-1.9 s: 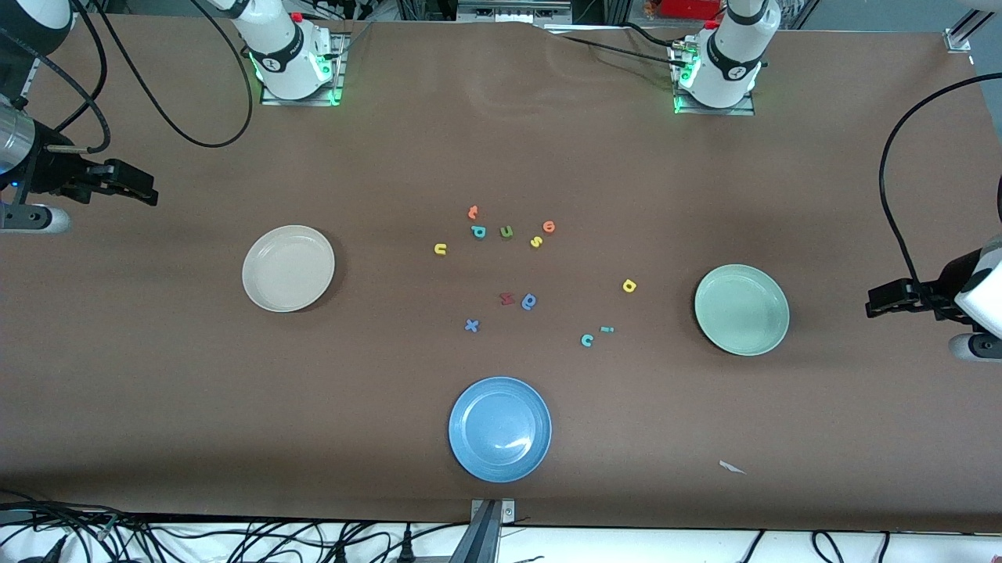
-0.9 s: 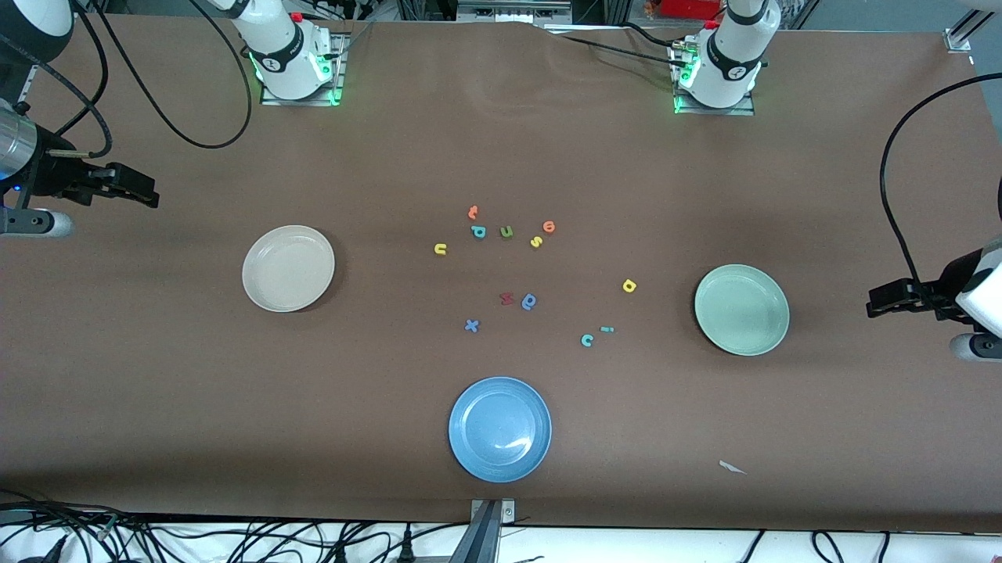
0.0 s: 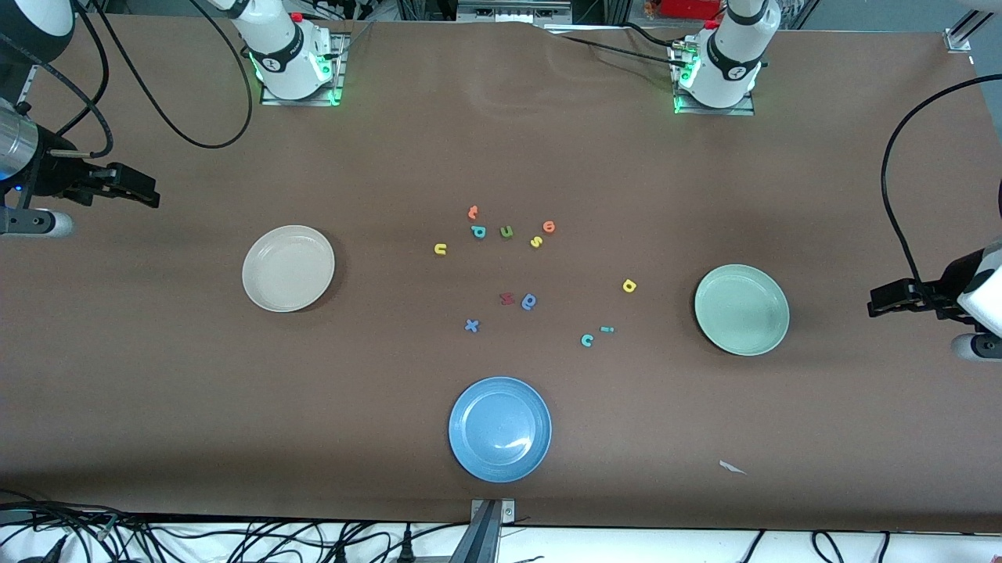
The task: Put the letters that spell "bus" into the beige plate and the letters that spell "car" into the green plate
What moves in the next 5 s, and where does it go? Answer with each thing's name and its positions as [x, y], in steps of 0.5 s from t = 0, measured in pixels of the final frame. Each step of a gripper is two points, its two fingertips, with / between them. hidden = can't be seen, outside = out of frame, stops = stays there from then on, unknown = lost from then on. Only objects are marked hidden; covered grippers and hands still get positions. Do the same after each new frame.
robot's left gripper: [871, 310]/[934, 312] [870, 310]/[933, 312] [871, 310]/[934, 312] [857, 311]/[920, 312] [851, 307]/[913, 307] [848, 295]/[908, 296] [852, 295]/[914, 296] [841, 294]/[902, 295] [772, 298]/[822, 286] [702, 310]/[743, 288] [668, 315]/[702, 289]
robot's right gripper: [96, 200]/[156, 202] [96, 200]/[156, 202] [96, 200]/[156, 202] [96, 200]/[156, 202] [96, 200]/[156, 202] [96, 200]/[156, 202] [96, 200]/[156, 202] [97, 200]/[157, 202] [96, 200]/[157, 202] [157, 223]/[214, 221] [251, 254]/[305, 255]

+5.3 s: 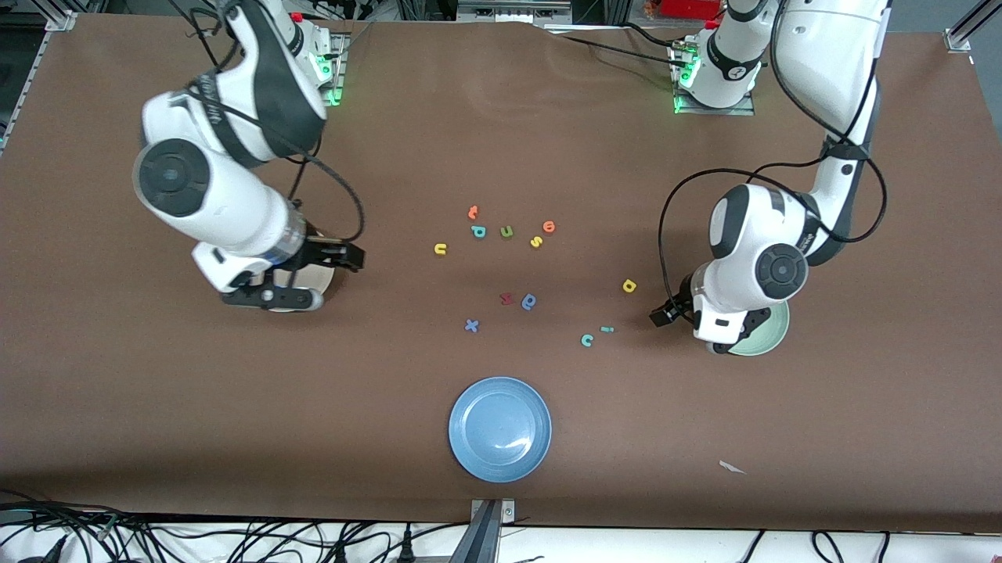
robot's left gripper: [655, 314]/[688, 289] [633, 315]/[660, 291] [626, 312]/[650, 288] [618, 303]/[638, 277] [618, 299]/[637, 275] [619, 298]/[636, 274] [621, 295]/[631, 282] [622, 294]/[629, 285] [628, 297]/[635, 288] [673, 295]/[683, 287] [729, 300]/[739, 293]
robot's right gripper: [305, 263]/[357, 267] [388, 263]/[434, 263] [400, 256]/[443, 255] [401, 257]/[441, 254] [411, 255]/[450, 254] [416, 256]/[454, 254] [421, 258]/[455, 257] [426, 258]/[452, 257] [435, 258]/[446, 257] [438, 258]/[443, 258] [431, 253]/[454, 253]

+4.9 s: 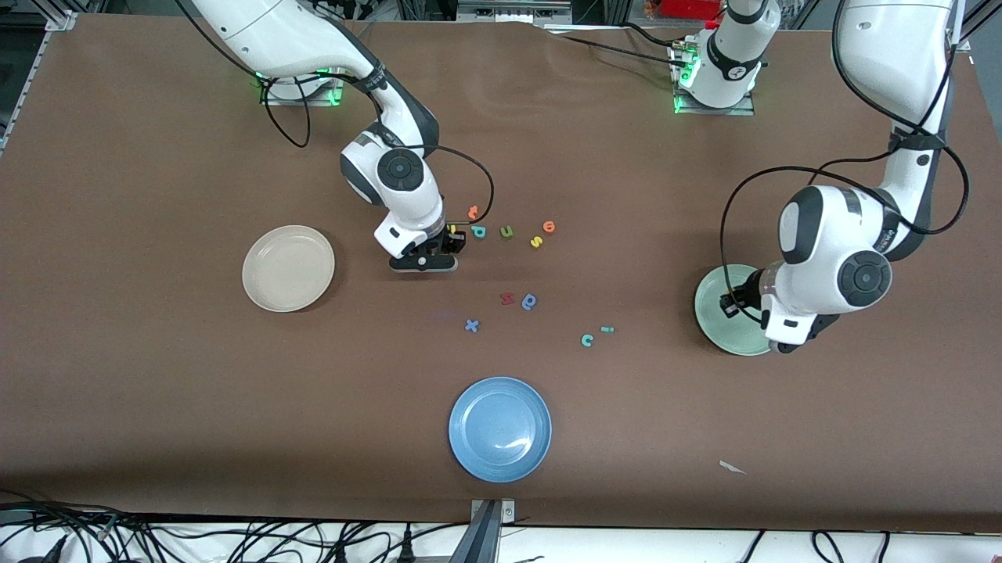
robot's left gripper: [722, 299]/[732, 292] [721, 305]/[731, 298] [713, 317]/[744, 296] [684, 335]/[712, 304] [639, 345]/[653, 307] [622, 345]/[629, 306] [611, 353]/[614, 313] [604, 349]/[607, 316] [603, 346]/[605, 321] [605, 340]/[605, 331] [615, 343]/[616, 338]
robot's right gripper: [431, 257]/[446, 257] [439, 234]/[468, 234] [436, 229]/[464, 228] [438, 229]/[462, 227] [444, 230]/[456, 229] [438, 236]/[449, 235] [419, 242]/[430, 242] [357, 252]/[369, 250] [286, 260]/[298, 257] [276, 259]/[313, 249] [339, 245]/[375, 238]

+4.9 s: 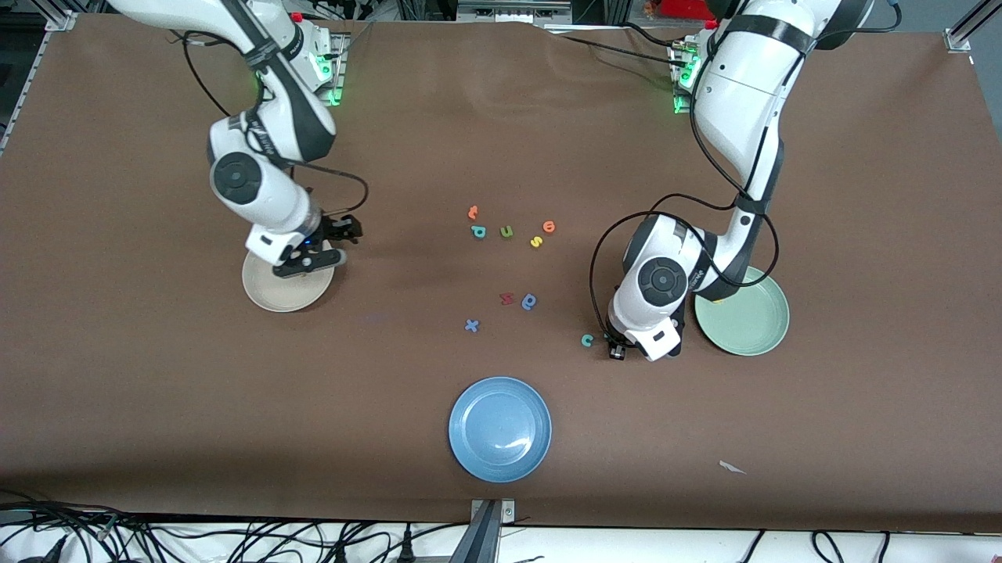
robot's left gripper: [609, 340]/[610, 335] [657, 341]/[659, 336] [740, 310]/[744, 307] [756, 299]/[760, 296] [746, 304]/[762, 289] [721, 326]/[752, 298] [660, 330]/[694, 303] [616, 353]/[645, 323] [606, 359]/[628, 324] [601, 362]/[618, 325] [600, 363]/[618, 326]
robot's right gripper: [316, 250]/[352, 241] [390, 232]/[426, 227] [425, 233]/[460, 232] [446, 235]/[481, 236] [457, 236]/[491, 238] [459, 237]/[488, 239] [462, 235]/[489, 237] [469, 238]/[486, 238] [472, 238]/[483, 239] [463, 247]/[474, 248] [415, 257]/[426, 257]

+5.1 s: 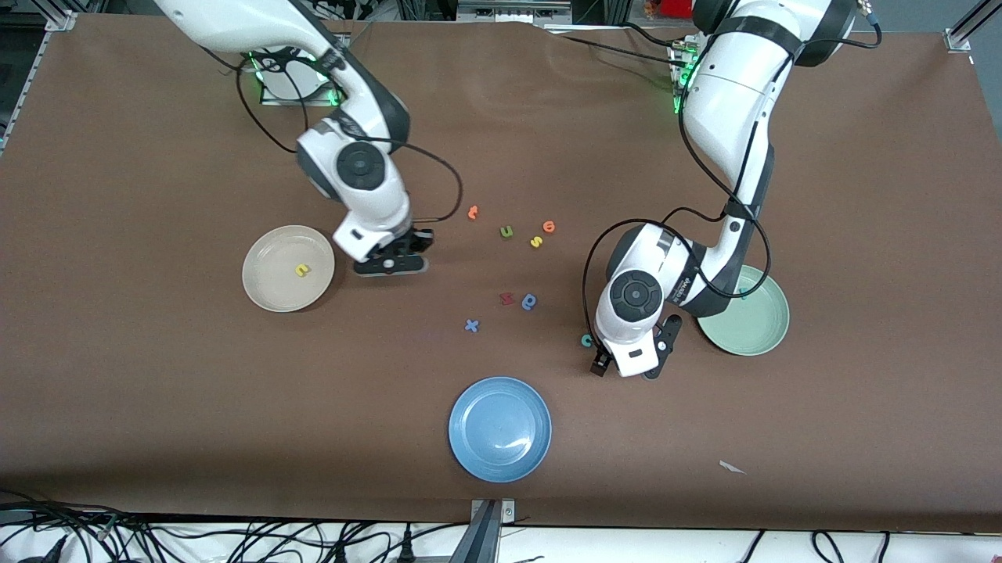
teal letter c: [587, 339] hidden hidden hidden hidden hidden hidden hidden hidden [744, 317] [741, 317]
robot's left gripper: [599, 362]/[617, 325] [580, 357]/[600, 322] [579, 360]/[597, 328] [578, 356]/[591, 333] [581, 351]/[587, 341] [629, 365]/[637, 354] [723, 329]/[735, 321] [750, 317]/[761, 309] [744, 313]/[754, 306] [749, 320]/[766, 309] [759, 338]/[792, 315]
robot's right gripper: [398, 257]/[410, 256] [308, 257]/[321, 254] [268, 260]/[291, 252] [298, 254]/[335, 245] [359, 240]/[397, 237] [386, 238]/[423, 237] [436, 233]/[473, 237] [492, 243]/[527, 253] [515, 239]/[547, 252] stops

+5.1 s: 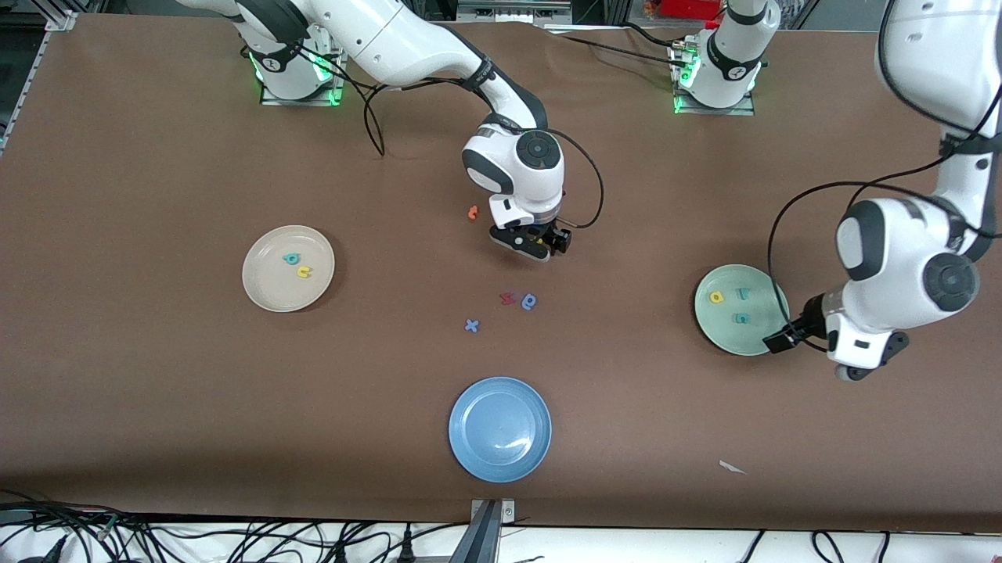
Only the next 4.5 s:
robot's left gripper: [766, 342]/[801, 318] [803, 327]/[847, 307] [831, 302]/[887, 297] [857, 262]/[920, 265] [844, 270]/[905, 274] [839, 274]/[899, 278] stops
robot's right gripper: [522, 238]/[553, 252] [529, 239]/[560, 253] [533, 244]/[556, 254] [540, 248]/[551, 253] [540, 248]/[551, 252] [539, 249]/[550, 253] [519, 253]/[529, 256] [480, 254]/[491, 256] [389, 256]/[400, 256] [291, 262]/[303, 260]

